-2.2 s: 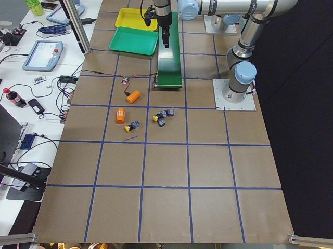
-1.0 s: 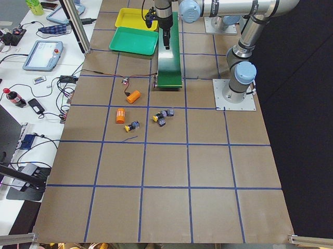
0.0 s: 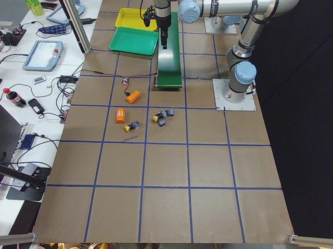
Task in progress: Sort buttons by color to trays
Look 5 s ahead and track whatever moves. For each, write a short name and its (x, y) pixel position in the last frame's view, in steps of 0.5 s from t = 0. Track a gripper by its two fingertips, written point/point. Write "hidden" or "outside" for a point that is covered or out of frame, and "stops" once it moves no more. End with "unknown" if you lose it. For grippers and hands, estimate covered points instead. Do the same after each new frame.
robot's left gripper: (165, 49)/(166, 38) (162, 50)/(163, 39) (161, 52)/(162, 41) (160, 64)/(159, 52) (143, 87)/(145, 76) (127, 105)/(130, 94) (118, 114)/(121, 102) (118, 117)/(121, 105) (119, 118)/(121, 106) stops

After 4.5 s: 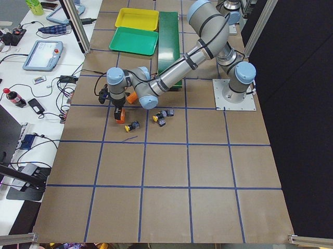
orange cylinder with white print: (120, 116) (120, 116) (120, 116) (120, 115) (120, 114) (129, 97) (143, 70) (159, 71) (170, 73) stops
robot's left gripper: (119, 119)/(122, 107) (120, 120)/(122, 108) (120, 120)/(122, 108) (120, 121)/(122, 109) (119, 120)/(121, 109) (124, 103)/(127, 92) (143, 73)/(146, 63) (164, 71)/(166, 61) (169, 77)/(171, 67) stops

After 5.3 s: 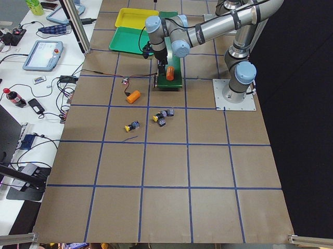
orange cylinder with white print: (170, 73) (170, 72) (170, 70) (170, 68) hidden hidden hidden hidden hidden hidden (170, 56)
plain orange cylinder: (133, 96) (133, 96) (133, 96) (133, 96) (133, 96) (133, 96) (133, 96) (134, 96) (133, 96) (135, 91) (142, 80)
robot's left gripper: (165, 76)/(167, 65) (147, 73)/(150, 63) (128, 86)/(135, 77) (126, 95)/(134, 86) (127, 97)/(137, 88) (128, 98)/(138, 89) (127, 98)/(137, 89) (128, 98)/(137, 90) (129, 99)/(138, 91) (127, 97)/(135, 89) (138, 85)/(143, 75)

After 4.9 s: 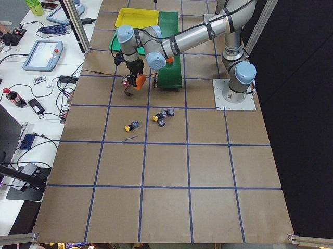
orange cylinder with white print: (170, 56) (170, 54) (170, 52) (170, 51) (170, 49) hidden hidden (170, 44) (170, 42) (170, 41) (170, 39)
plain orange cylinder: (139, 82) (160, 69) (163, 70) (165, 72) (167, 75) (167, 73) (167, 72) hidden hidden (167, 65) (167, 64)
robot's left gripper: (135, 87)/(141, 77) (159, 74)/(159, 63) (165, 73)/(166, 63) (164, 78)/(166, 68) (166, 79)/(167, 68) (161, 76)/(163, 66) (144, 86)/(147, 74) (129, 108)/(132, 95) (123, 122)/(123, 110) (127, 128)/(126, 115) (133, 129)/(130, 116)

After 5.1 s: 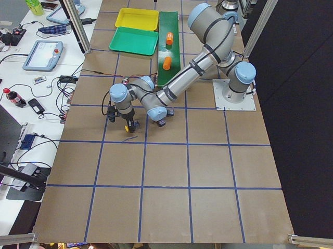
orange cylinder with white print: (170, 38) (170, 37) (170, 35) (170, 34) (170, 32) (170, 31) hidden hidden (169, 26) (169, 25) (169, 24)
plain orange cylinder: (167, 63) hidden hidden hidden hidden (169, 53) (169, 53) (169, 52) hidden (169, 48) (169, 46)
yellow push button: (132, 126) (137, 110) (143, 94) (148, 79) (155, 77) (163, 75) (166, 74) (166, 72) (166, 71) hidden (166, 66)
robot's left gripper: (133, 129)/(131, 117) (137, 129)/(135, 122) (139, 111)/(138, 107) (151, 82)/(152, 77) (164, 77)/(165, 73) (169, 78)/(169, 74) (168, 78)/(169, 69) (155, 79)/(155, 68) (151, 98)/(150, 86) (159, 114)/(156, 102) (161, 118)/(158, 106)
robot's right gripper: (156, 2)/outside (156, 2)/outside (156, 2)/outside (156, 2)/outside (156, 2)/outside (156, 2)/outside (156, 2)/outside (156, 2)/outside outside outside outside

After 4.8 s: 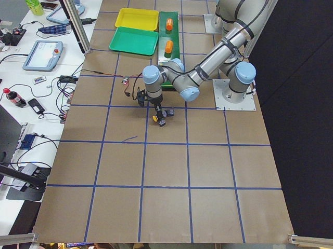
orange cylinder with white print: (169, 24) (169, 23) (169, 21) (169, 20) (169, 19) (169, 17) (169, 16) (169, 14) (169, 13) stops
yellow push button: hidden (166, 65) (166, 63) (166, 61) (166, 60) (166, 58) (166, 55) (166, 53) (166, 52) (166, 50) (166, 49)
yellow push button: (160, 116) (159, 115) (158, 113) (157, 107) (154, 90) (155, 78) (161, 76) (162, 74) (163, 72) (163, 70) (163, 68)
robot's left gripper: (160, 117)/(157, 105) (162, 119)/(159, 108) (161, 118)/(159, 112) (158, 113)/(157, 107) (154, 94)/(154, 89) (156, 81)/(158, 76) (162, 79)/(163, 74) (164, 78)/(165, 74) (159, 78)/(161, 68) (149, 87)/(153, 75) (152, 111)/(159, 99)
robot's right gripper: outside outside outside outside outside outside outside outside (164, 0)/outside (166, 10)/(166, 3) (166, 11)/(166, 4)

